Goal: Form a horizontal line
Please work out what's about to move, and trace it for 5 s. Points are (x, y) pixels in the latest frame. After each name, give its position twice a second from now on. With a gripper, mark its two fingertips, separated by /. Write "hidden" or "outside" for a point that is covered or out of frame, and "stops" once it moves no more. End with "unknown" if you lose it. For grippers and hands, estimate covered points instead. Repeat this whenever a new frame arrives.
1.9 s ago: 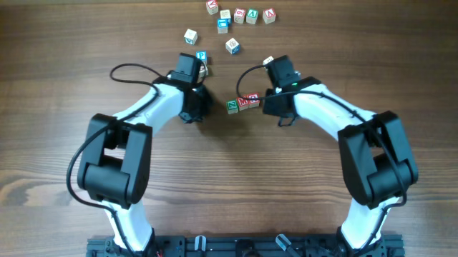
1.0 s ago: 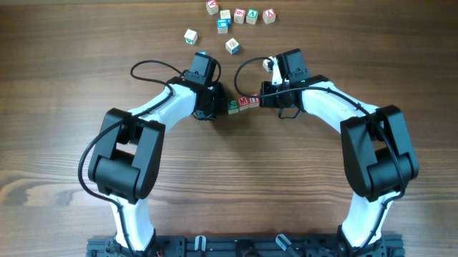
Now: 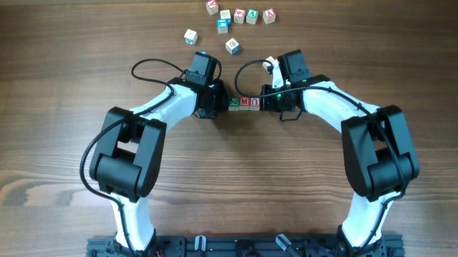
left gripper: (227, 101)/(229, 104) (227, 101)/(229, 104) (228, 101)/(230, 104) (227, 102)/(229, 104) (227, 102)/(229, 104) (226, 102)/(228, 104) (222, 102)/(224, 104) (204, 103)/(207, 105) (173, 106)/(176, 110) (157, 109)/(165, 132) (151, 110)/(163, 147)
right gripper: (260, 105)/(260, 102) (261, 105)/(261, 102) (261, 104)/(261, 101) (260, 104)/(260, 101) (260, 104)/(260, 101) (261, 103)/(261, 100) (266, 103)/(266, 100) (287, 105)/(288, 102) (329, 111)/(332, 106) (352, 127)/(365, 102) (361, 142)/(381, 105)

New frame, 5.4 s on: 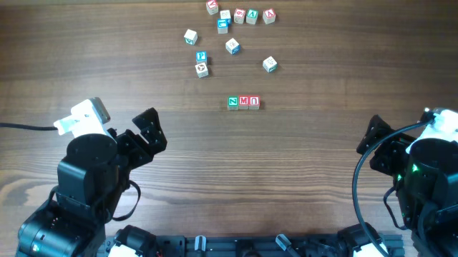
right gripper: (358, 151)/(376, 115) (365, 159)/(384, 124) (390, 162)/(422, 136) (374, 126)/(418, 128) (357, 123)/(396, 124) (343, 124)/(381, 125) (333, 128)/(372, 130) (330, 129)/(369, 129) (327, 130)/(367, 129) stops

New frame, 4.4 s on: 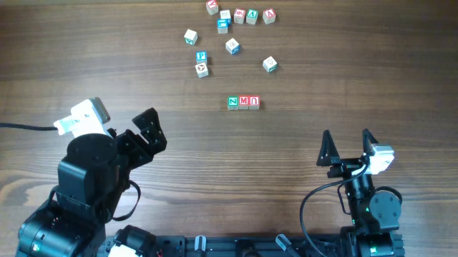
left gripper: (153, 109)/(166, 145) (155, 102)/(168, 139) (168, 74)/(179, 111) (192, 79)/(198, 96) (220, 104)/(223, 107) (230, 113)/(233, 114) (233, 113)/(236, 114) stops

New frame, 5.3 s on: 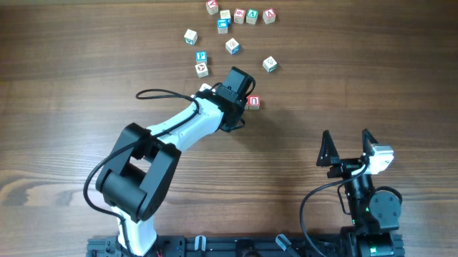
left gripper: (233, 109)/(236, 111) (233, 109)/(236, 111) (233, 109)/(236, 111) (233, 109)/(236, 111) (233, 109)/(236, 111) (232, 114)/(235, 116) (231, 119)/(234, 121) (206, 130)/(210, 134) (177, 148)/(182, 155) (147, 160)/(156, 166) (112, 152)/(135, 141)

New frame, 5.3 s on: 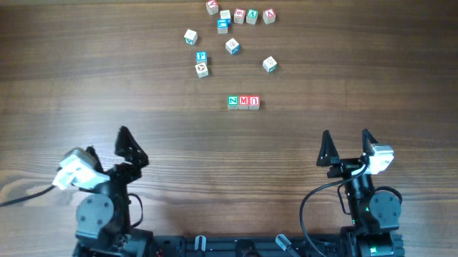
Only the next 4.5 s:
left gripper: (91, 147)/(123, 126) (112, 140)/(147, 130) (112, 138)/(151, 131) (112, 138)/(151, 131) (112, 138)/(151, 131) (112, 138)/(151, 131) (112, 138)/(151, 131) (104, 141)/(142, 130) stops

